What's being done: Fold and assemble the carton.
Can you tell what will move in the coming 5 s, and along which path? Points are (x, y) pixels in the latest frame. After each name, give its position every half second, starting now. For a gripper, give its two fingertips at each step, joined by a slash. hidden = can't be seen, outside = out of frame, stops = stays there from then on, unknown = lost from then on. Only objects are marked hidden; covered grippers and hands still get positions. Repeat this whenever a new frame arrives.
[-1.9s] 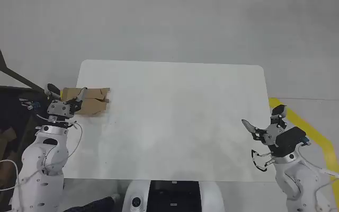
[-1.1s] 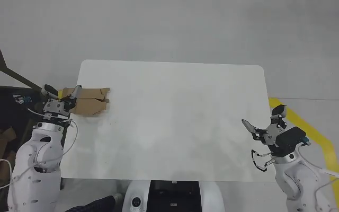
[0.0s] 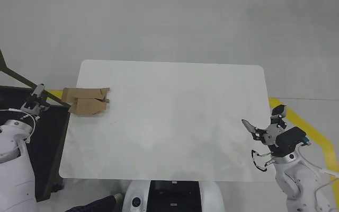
brown cardboard carton: (87, 101) (87, 101) (87, 101) (87, 101) (87, 99) (86, 92) (90, 85) (112, 83) (124, 85) stops
robot's left gripper: (44, 102)/(42, 85) (43, 115)/(40, 98) (54, 110)/(53, 95) (61, 105)/(63, 92) (65, 94)/(65, 93) (59, 82)/(59, 82) (62, 69)/(62, 69) (87, 64)/(86, 63) (100, 65)/(100, 64) stops

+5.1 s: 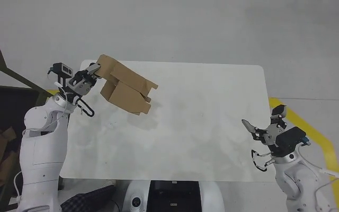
brown cardboard carton: (126, 85) (131, 84) (145, 86) (148, 88) (152, 90) (155, 90) (156, 85) (156, 84) (158, 88) stops
robot's left gripper: (100, 65)/(100, 64) (107, 63)/(107, 63) (122, 63)/(122, 63) (123, 63)/(123, 63) (124, 63)/(123, 63) (137, 65)/(136, 65) (136, 61)/(136, 61) (134, 60)/(134, 60) (137, 65)/(137, 65) stops
robot's right gripper: (241, 122)/(276, 104) (225, 128)/(251, 104) (212, 141)/(212, 112) (213, 134)/(211, 107) (205, 133)/(199, 111) (186, 130)/(173, 119) (181, 128)/(170, 118) (176, 123)/(169, 115) (182, 122)/(171, 113) (186, 119)/(171, 112) (173, 117)/(166, 114)

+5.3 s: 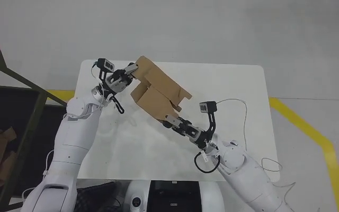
brown cardboard carton: (159, 90) (158, 91) (159, 93) (159, 98) (157, 103) (155, 107) (152, 109) (153, 107) (152, 108) stops
robot's left gripper: (138, 66)/(138, 65) (136, 69)/(136, 69) (135, 77)/(135, 77) (134, 78)/(130, 73) (131, 80)/(112, 64) (142, 100)/(126, 80) (143, 102)/(126, 81) (144, 102)/(128, 82) (142, 103)/(119, 83) (146, 105)/(120, 83) (148, 107)/(133, 93)
robot's right gripper: (166, 117)/(164, 116) (168, 113)/(168, 113) (174, 108)/(174, 108) (173, 108)/(173, 108) (169, 112)/(169, 112) (164, 119)/(164, 119) (164, 118)/(164, 118) (163, 117)/(163, 117) (166, 113)/(166, 113) stops

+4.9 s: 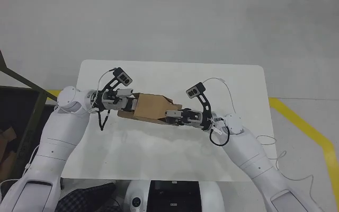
brown cardboard carton: (150, 109) (149, 108) (149, 107) (145, 96) (145, 95) (145, 95) (145, 95) (147, 96) (150, 98) stops
robot's left gripper: (148, 108)/(130, 91) (147, 107)/(143, 103) (144, 105)/(144, 105) (137, 95)/(137, 95) (138, 94)/(138, 94) (138, 94)/(138, 94) (139, 95)/(139, 95) (143, 97)/(143, 97) (148, 98)/(148, 98) (147, 97)/(147, 97) (144, 95)/(143, 95)
robot's right gripper: (165, 113)/(165, 113) (165, 112)/(164, 112) (165, 110)/(164, 110) (189, 101)/(171, 101) (179, 104)/(170, 98) (181, 99)/(172, 94) (176, 92)/(167, 89) (179, 91)/(165, 88) (162, 98)/(152, 94) (150, 101)/(147, 95) (162, 98)/(160, 95)

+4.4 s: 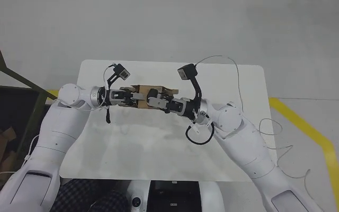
brown cardboard carton: (149, 97) (150, 99) (150, 102) (149, 102) (147, 95) (146, 91) (148, 98) (149, 102) (146, 97) (144, 91) (144, 85)
robot's left gripper: (148, 98)/(148, 98) (143, 95)/(143, 95) (144, 99)/(144, 99) (146, 104)/(146, 104) (142, 95)/(142, 95) (143, 92)/(143, 92) (145, 101)/(144, 101) (147, 105)/(147, 105) (142, 99)/(141, 99) (140, 89)/(140, 88) (137, 84)/(137, 84)
robot's right gripper: (150, 102)/(147, 97) (162, 98)/(159, 94) (169, 90)/(166, 88) (169, 87)/(166, 84) (169, 89)/(165, 85) (167, 92)/(162, 87) (169, 88)/(163, 83) (166, 91)/(160, 85) (170, 91)/(163, 86) (163, 101)/(156, 93) (164, 98)/(157, 92)

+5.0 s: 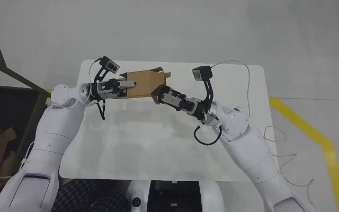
brown cardboard carton: (144, 85) (141, 86) (139, 87) (139, 89) (140, 91) (141, 93) (138, 90) (134, 80) (133, 77) (136, 85) (138, 92)
robot's left gripper: (137, 84)/(137, 84) (131, 85)/(131, 85) (133, 87)/(132, 87) (135, 87)/(135, 87) (137, 88)/(137, 88) (140, 90)/(140, 89) (136, 87)/(136, 87) (129, 77)/(129, 77) (132, 76)/(132, 76) (138, 92)/(138, 92) (136, 92)/(135, 91)
robot's right gripper: (164, 98)/(157, 92) (183, 87)/(176, 85) (176, 92)/(164, 87) (169, 95)/(155, 89) (160, 101)/(148, 95) (153, 105)/(145, 98) (159, 98)/(148, 91) (172, 93)/(162, 86) (155, 107)/(144, 97) (159, 102)/(150, 96) (164, 102)/(152, 95)

